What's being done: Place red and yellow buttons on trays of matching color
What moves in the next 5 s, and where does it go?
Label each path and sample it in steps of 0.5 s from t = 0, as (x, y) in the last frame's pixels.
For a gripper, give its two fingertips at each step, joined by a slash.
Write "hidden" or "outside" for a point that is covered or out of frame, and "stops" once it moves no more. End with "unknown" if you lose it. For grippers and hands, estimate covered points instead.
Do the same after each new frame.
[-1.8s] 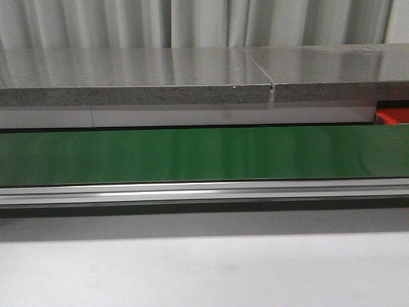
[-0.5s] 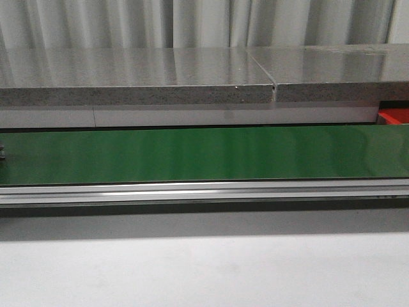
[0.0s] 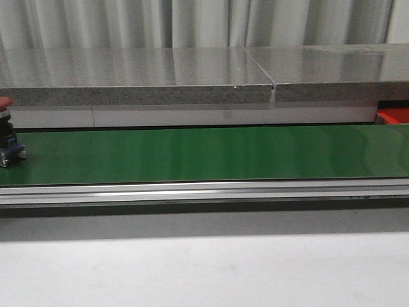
red mushroom push button: (7, 133) (28, 131) (53, 130) (79, 129) (105, 129) (130, 128) (154, 128) (176, 127) (201, 127) (225, 127) (251, 126)

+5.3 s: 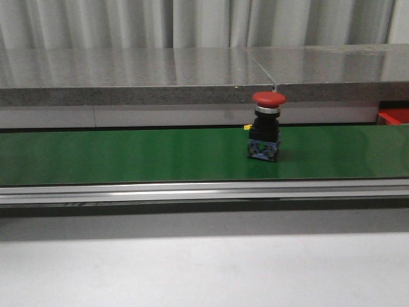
red mushroom push button: (266, 126) (290, 125) (315, 125) (340, 125) (364, 124) (387, 123) (403, 113) (408, 97) hidden hidden hidden
yellow mushroom push button: hidden hidden hidden hidden (42, 132) (66, 131) (90, 130) (116, 130) (142, 129) (167, 129) (191, 128)
robot's right gripper: outside outside outside outside outside (405, 97)/outside (398, 112)/outside outside outside outside outside

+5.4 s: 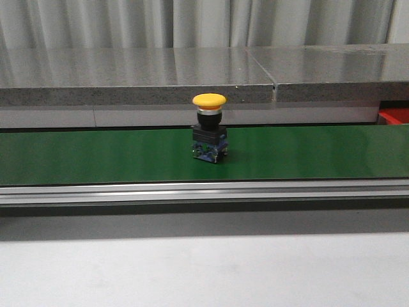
yellow mushroom push button: (210, 128) (231, 128) (256, 127) (283, 126) (308, 126) (332, 126) (350, 125) hidden hidden hidden hidden
robot's right gripper: outside outside outside outside (385, 93)/outside (342, 125)/(378, 121) (337, 112)/(366, 108) (381, 88)/(404, 88) outside outside outside

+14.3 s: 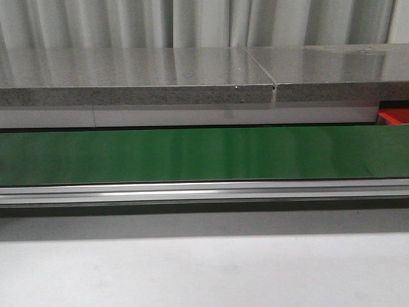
red mushroom push button: hidden hidden (1, 148) (5, 141) (18, 133) (43, 132) (73, 131) (99, 130) (123, 130) (147, 130) (170, 129)

